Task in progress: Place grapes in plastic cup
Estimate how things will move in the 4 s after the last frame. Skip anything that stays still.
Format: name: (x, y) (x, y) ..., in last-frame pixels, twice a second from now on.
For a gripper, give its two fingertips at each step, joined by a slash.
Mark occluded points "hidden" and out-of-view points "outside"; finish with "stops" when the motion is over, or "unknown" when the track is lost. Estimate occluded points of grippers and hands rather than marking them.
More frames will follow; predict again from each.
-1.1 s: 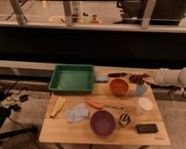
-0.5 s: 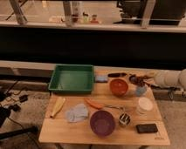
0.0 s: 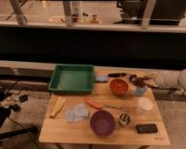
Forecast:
robot's right gripper: (145, 80)/(146, 75) (147, 80)/(148, 75) (146, 81)/(147, 76) (144, 81)/(146, 76) (143, 81)/(145, 76) (145, 80)/(146, 75) (145, 81)/(147, 76) (144, 85)/(148, 73) (144, 88)/(149, 70)

